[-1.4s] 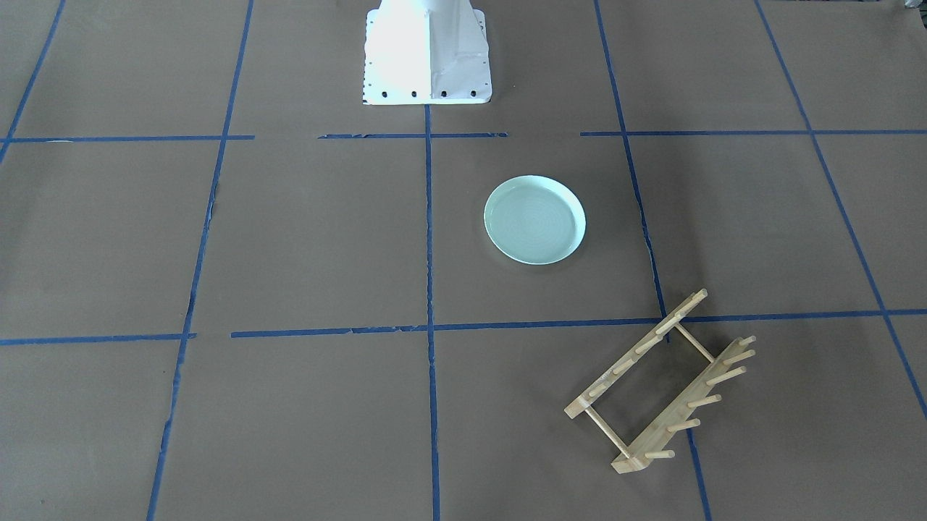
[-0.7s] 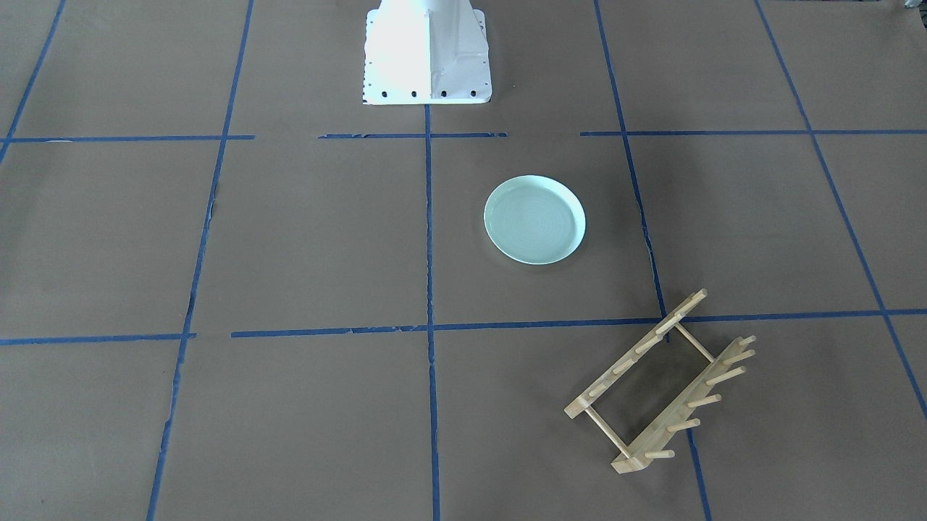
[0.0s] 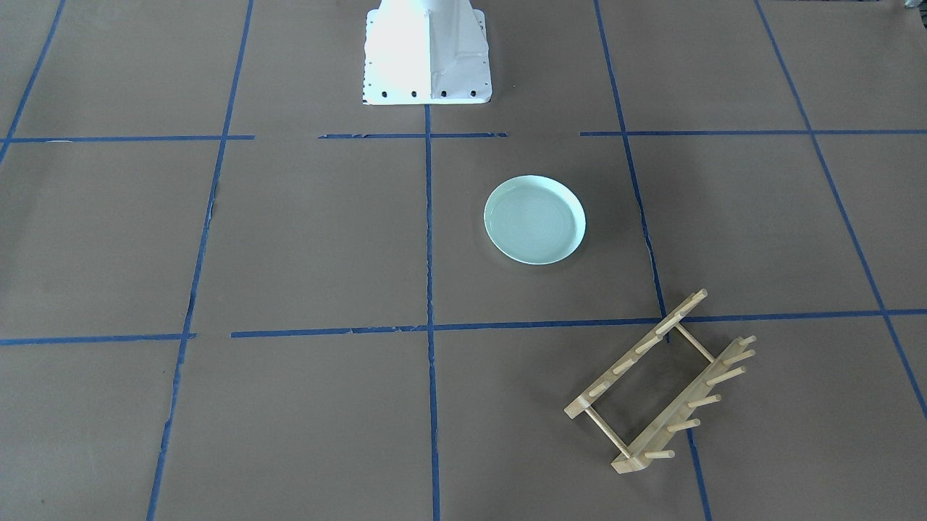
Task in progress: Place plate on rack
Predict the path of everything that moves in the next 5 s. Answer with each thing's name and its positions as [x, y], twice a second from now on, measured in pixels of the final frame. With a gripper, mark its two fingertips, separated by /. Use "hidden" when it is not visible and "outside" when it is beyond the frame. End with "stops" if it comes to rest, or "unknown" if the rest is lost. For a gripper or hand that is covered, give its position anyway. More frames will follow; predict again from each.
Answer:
robot's left gripper: outside [880, 182]/[812, 170] [701, 188]/[638, 182] [578, 202]/[524, 205] [525, 212]/[477, 217] [516, 215]/[470, 219] [514, 219]/[470, 223] [508, 222]/[476, 225] [506, 223]/[479, 225] [492, 224]/[488, 224] [491, 216]/[490, 216]

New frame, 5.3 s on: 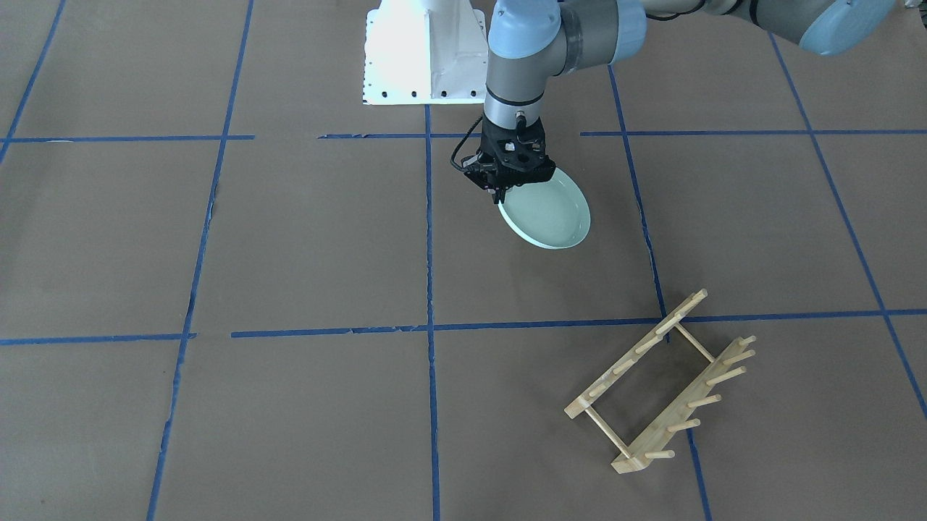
pale green plate: [543, 205] [600, 212] [654, 218] [682, 225] [685, 262] [694, 299] [709, 333] [703, 357] [691, 379] [680, 394] [672, 396]
robot's left gripper: [499, 204]/[497, 204] [555, 206]/[553, 206] [607, 194]/[605, 194] [657, 185]/[656, 184] [673, 228]/[672, 228] [710, 271]/[709, 270] [733, 311]/[733, 310] [736, 360]/[736, 360] [708, 374]/[708, 374] [696, 379]/[696, 379] [689, 385]/[689, 385]

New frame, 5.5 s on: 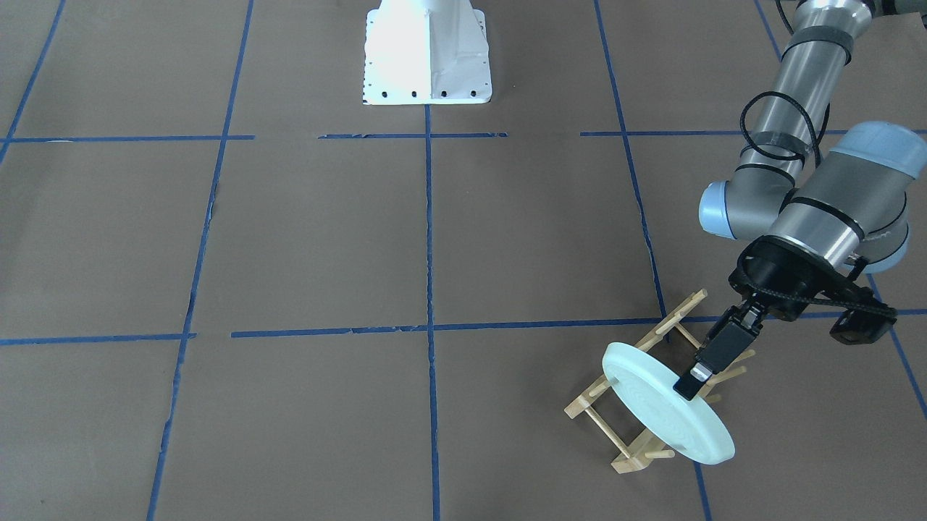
robot's left gripper: [682, 396]/[682, 396] [671, 395]/[671, 395] [674, 392]/[674, 394] [687, 385]/[682, 383] [733, 351]/[713, 338] [825, 311]/[784, 294] [908, 289]/[845, 276] outside/[913, 265] outside/[924, 246] outside outside

